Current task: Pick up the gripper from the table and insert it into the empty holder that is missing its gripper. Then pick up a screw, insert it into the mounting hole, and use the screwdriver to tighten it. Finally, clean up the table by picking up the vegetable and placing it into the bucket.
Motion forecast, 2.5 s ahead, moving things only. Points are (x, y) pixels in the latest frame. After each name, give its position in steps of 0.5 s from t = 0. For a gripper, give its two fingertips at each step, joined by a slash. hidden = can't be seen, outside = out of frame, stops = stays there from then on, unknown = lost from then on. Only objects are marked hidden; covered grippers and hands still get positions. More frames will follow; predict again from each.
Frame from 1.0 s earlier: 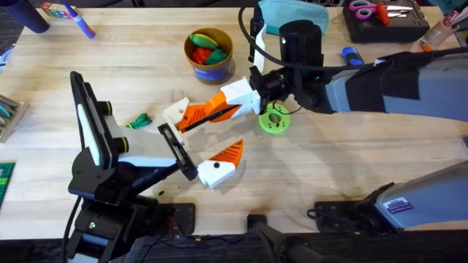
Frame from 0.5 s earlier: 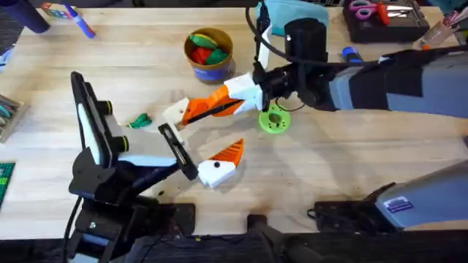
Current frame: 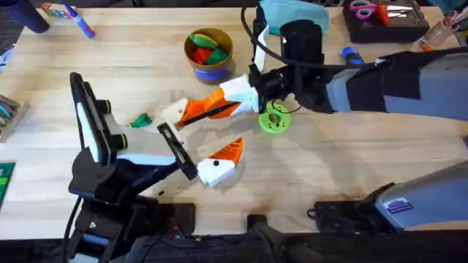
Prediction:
left gripper: (214, 105)/(243, 137) (217, 110)/(244, 143) (217, 111)/(243, 144) (215, 110)/(242, 142) (217, 111)/(244, 145) (221, 115)/(246, 151)
right gripper: (203, 107)/(208, 117) (201, 109)/(207, 118) (198, 109)/(204, 118) (195, 110)/(202, 118) (194, 113)/(202, 120) (192, 121)/(202, 127)

